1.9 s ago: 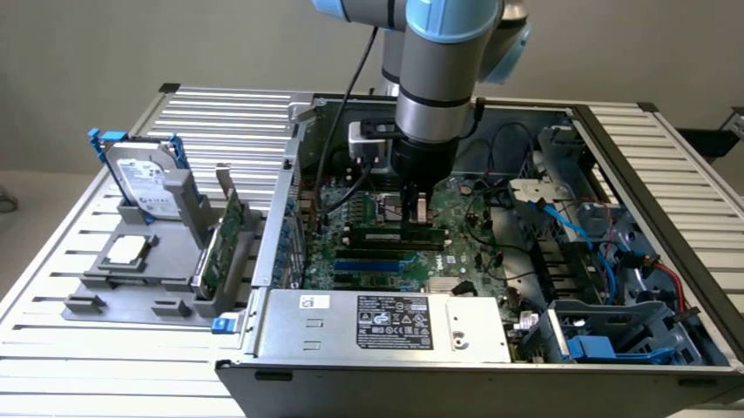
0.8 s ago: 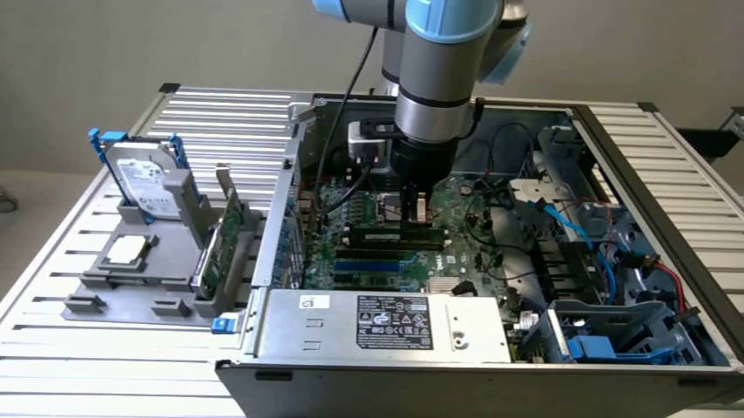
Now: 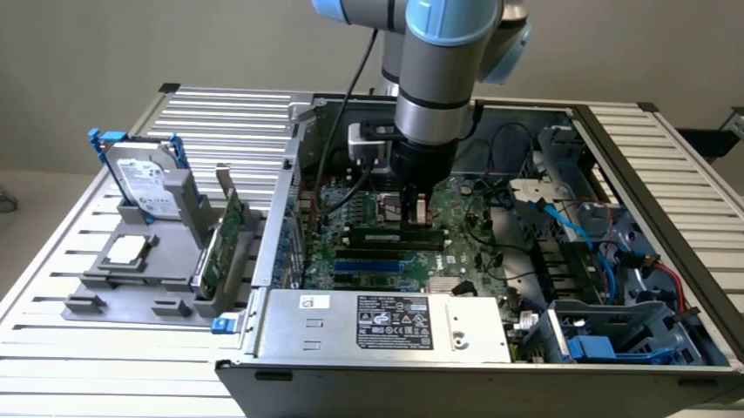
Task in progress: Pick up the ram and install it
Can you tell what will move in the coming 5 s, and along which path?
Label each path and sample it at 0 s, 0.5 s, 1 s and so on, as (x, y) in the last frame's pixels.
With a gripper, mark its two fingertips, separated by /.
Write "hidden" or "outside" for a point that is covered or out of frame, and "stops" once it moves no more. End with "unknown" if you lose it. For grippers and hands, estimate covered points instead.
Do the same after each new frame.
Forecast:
gripper: (405, 234)/(405, 236) (404, 235)/(405, 237) (403, 231)/(404, 240) (402, 222)/(405, 242) (402, 210)/(406, 237) (403, 205)/(407, 232) (403, 210)/(406, 228) (404, 217)/(405, 223) stops

